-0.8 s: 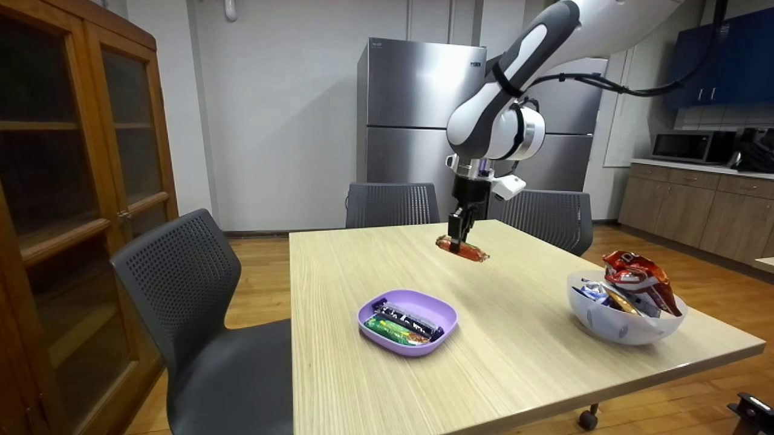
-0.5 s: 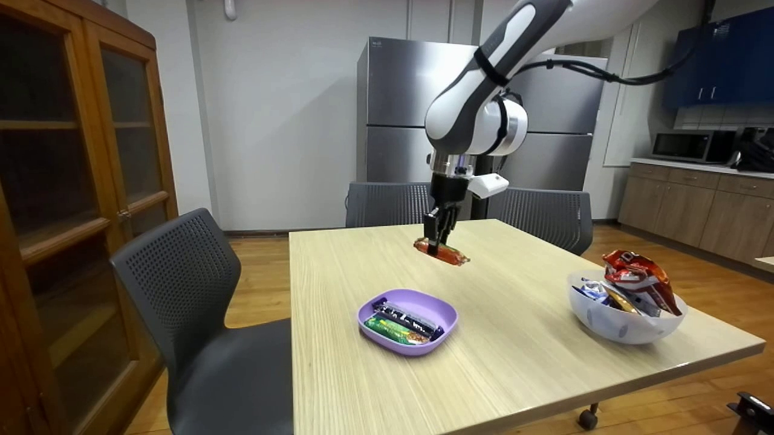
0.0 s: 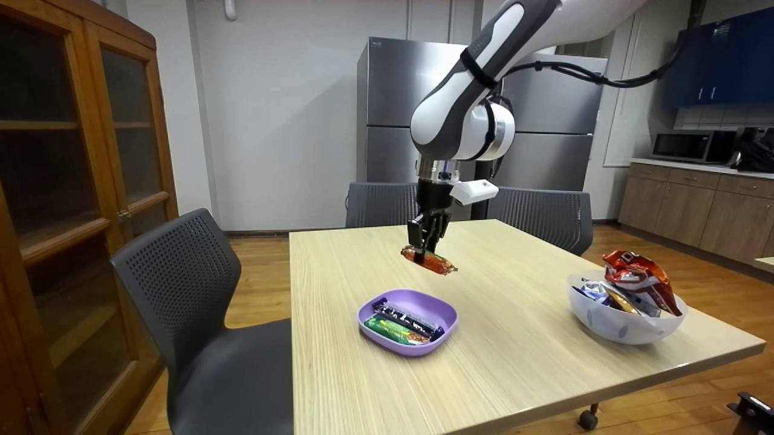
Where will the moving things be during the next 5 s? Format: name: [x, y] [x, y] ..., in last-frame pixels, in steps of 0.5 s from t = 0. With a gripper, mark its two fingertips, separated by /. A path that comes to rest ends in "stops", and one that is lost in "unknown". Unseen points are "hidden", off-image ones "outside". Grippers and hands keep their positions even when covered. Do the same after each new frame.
orange snack bar: [428, 260] [427, 274] [419, 287] [415, 299] [416, 302] stops
gripper: [428, 258]/[420, 263] [428, 271]/[418, 276] [419, 284]/[410, 289] [415, 294]/[404, 300] [413, 266]/[392, 278] [426, 250]/[405, 261] [456, 248]/[435, 258] [491, 241]/[465, 250] [506, 238]/[479, 246] stops

